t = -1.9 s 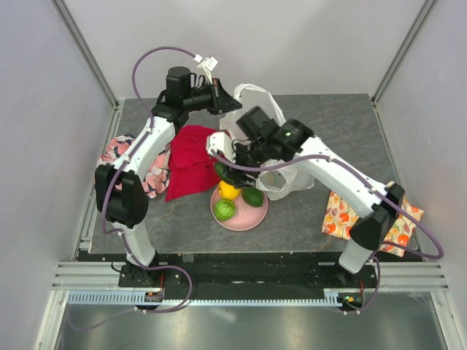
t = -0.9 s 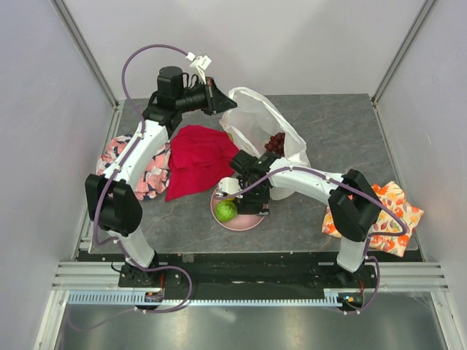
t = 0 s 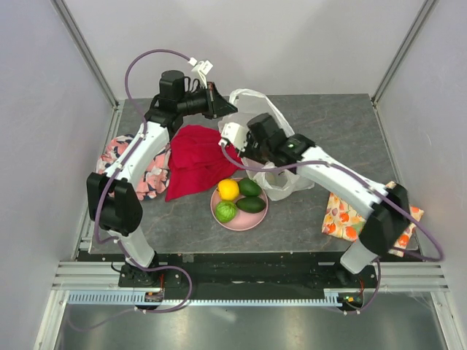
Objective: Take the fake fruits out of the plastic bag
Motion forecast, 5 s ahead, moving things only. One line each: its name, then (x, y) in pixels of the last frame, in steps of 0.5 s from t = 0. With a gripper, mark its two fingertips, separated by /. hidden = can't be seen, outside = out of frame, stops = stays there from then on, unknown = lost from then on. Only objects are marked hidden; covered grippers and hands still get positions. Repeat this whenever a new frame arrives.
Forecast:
white plastic bag: (266, 146) (270, 152) (276, 154) (278, 150) (278, 150) (277, 150) (277, 148) (277, 146) (276, 142) (268, 145) (268, 151)
yellow pear: hidden hidden hidden hidden (296, 162) (296, 161) (298, 160) (294, 152) (279, 141) (230, 188) (242, 221)
robot's left gripper: (237, 109)/(237, 109) (235, 120)/(235, 120) (245, 119)/(245, 119) (245, 120)/(245, 120) (248, 121)/(248, 121) (249, 123)/(249, 123) (249, 123)/(249, 123) (253, 124)/(253, 124) (255, 111)/(255, 111) (231, 99)/(236, 102) (200, 100)/(206, 104)
robot's right gripper: (253, 152)/(255, 147) (309, 189)/(310, 185) (297, 179)/(305, 162) (296, 169)/(305, 151) (288, 159)/(292, 150) (289, 160)/(293, 154) (295, 169)/(310, 153) (299, 156)/(308, 146) (287, 140)/(296, 128) (239, 192)/(241, 177) (249, 223)/(255, 214)

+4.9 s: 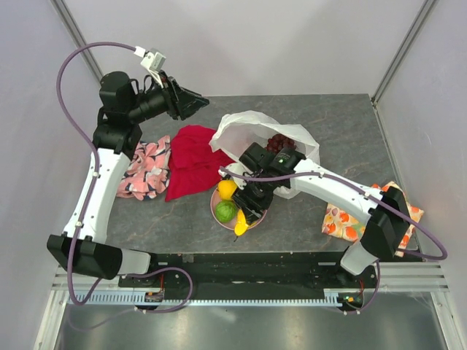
white plastic bag: (268, 151) (270, 151) (271, 153) (273, 154) (275, 153) (287, 159) (293, 159) (294, 157) (295, 154) (295, 149) (291, 148)
robot's left gripper: (202, 96)/(209, 100) (192, 102)/(199, 105) (194, 104)/(200, 107) (214, 130)/(221, 138) (236, 154)/(236, 154) (240, 151)/(240, 151) (243, 148)/(243, 148) (243, 147)/(243, 147) (244, 147)/(244, 147) (244, 147)/(244, 147) (246, 143)/(246, 143)
robot's right gripper: (248, 222)/(254, 212) (246, 223)/(255, 216) (247, 209)/(260, 194) (274, 182)/(285, 160) (314, 219)/(323, 198) (290, 170)/(298, 149) (304, 180)/(308, 172) (310, 160)/(316, 150) (295, 168)/(301, 156) (311, 168)/(321, 151) (303, 161)/(311, 148)

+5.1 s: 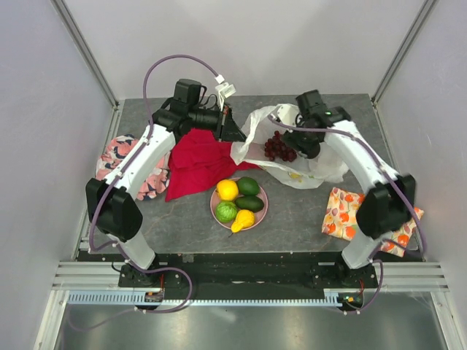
white plastic bag: (289, 148) (289, 155) (288, 155) (285, 157) (287, 155) (286, 153) (283, 142) (287, 146) (287, 159) (282, 166) (282, 171)
round dark purple fruit: (311, 149) (302, 168) (264, 195) (241, 199) stops
bunch of red grapes: (280, 147) (279, 147) (282, 145) (282, 144) (282, 144) (282, 148) (284, 149) (288, 154) (297, 166) (300, 162) (283, 168)
robot's left gripper: (247, 139)/(247, 139) (233, 113)/(238, 117) (197, 109)/(204, 114) (183, 112)/(191, 117) (188, 112)/(195, 117) (192, 110)/(198, 114) (197, 116)/(203, 120) (193, 120)/(200, 124) (211, 121)/(219, 130) (240, 136)/(245, 149) (213, 119)/(224, 128)
robot's right gripper: (301, 154)/(310, 141) (293, 171)/(300, 154) (257, 204)/(257, 188) (239, 210)/(239, 188) (256, 194)/(259, 165) (281, 170)/(292, 154) (276, 145)/(290, 130) (285, 148)/(288, 145) (301, 159)/(304, 155) (302, 152)/(306, 147) (289, 157)/(292, 152)

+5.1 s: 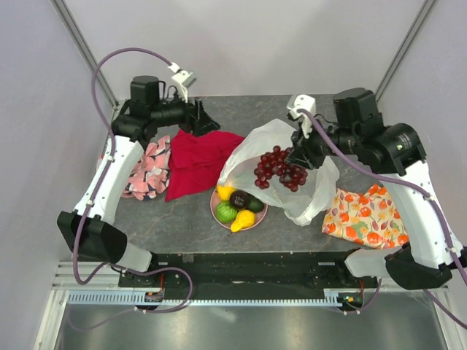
white plastic bag: (282, 171) (286, 174) (290, 159) (281, 156) (254, 170) (288, 124) (299, 122) (289, 158) (272, 172) (274, 162) (287, 147)
bunch of red grapes: (280, 169) (225, 202) (238, 148) (272, 147) (253, 183) (289, 138) (290, 122) (265, 123) (212, 145) (217, 207) (256, 174)
robot's left gripper: (209, 118)/(220, 126) (181, 122)/(195, 132) (172, 125)/(187, 135) (178, 125)/(191, 134) (176, 125)/(190, 134) (180, 124)/(192, 133) (183, 124)/(194, 131) (184, 121)/(195, 128) (182, 121)/(194, 128) (169, 117)/(182, 123) (167, 118)/(181, 125)
robot's right gripper: (285, 159)/(287, 154) (227, 190)/(228, 185) (234, 144)/(236, 141) (237, 153)/(239, 148) (252, 169)/(254, 165) (304, 114)/(308, 111) (298, 114)/(301, 111) (273, 113)/(276, 109) (220, 126)/(223, 122) (213, 198)/(214, 194) (263, 161)/(266, 158)

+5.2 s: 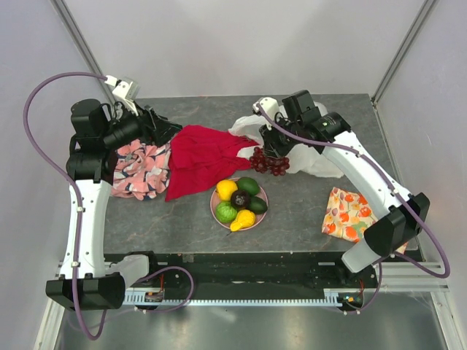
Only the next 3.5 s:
white plastic bag: (291, 141) (305, 122) stops
bunch of red grapes: (269, 162) (241, 193) (240, 193) (240, 193) (240, 190) (241, 187) (242, 185) (244, 184)
robot's right gripper: (264, 154)/(266, 151) (242, 178)/(243, 174) (236, 182)/(237, 179) (240, 183)/(241, 180) (240, 187)/(244, 174) (243, 184)/(250, 171) (236, 181)/(245, 164) (277, 127)/(299, 110)

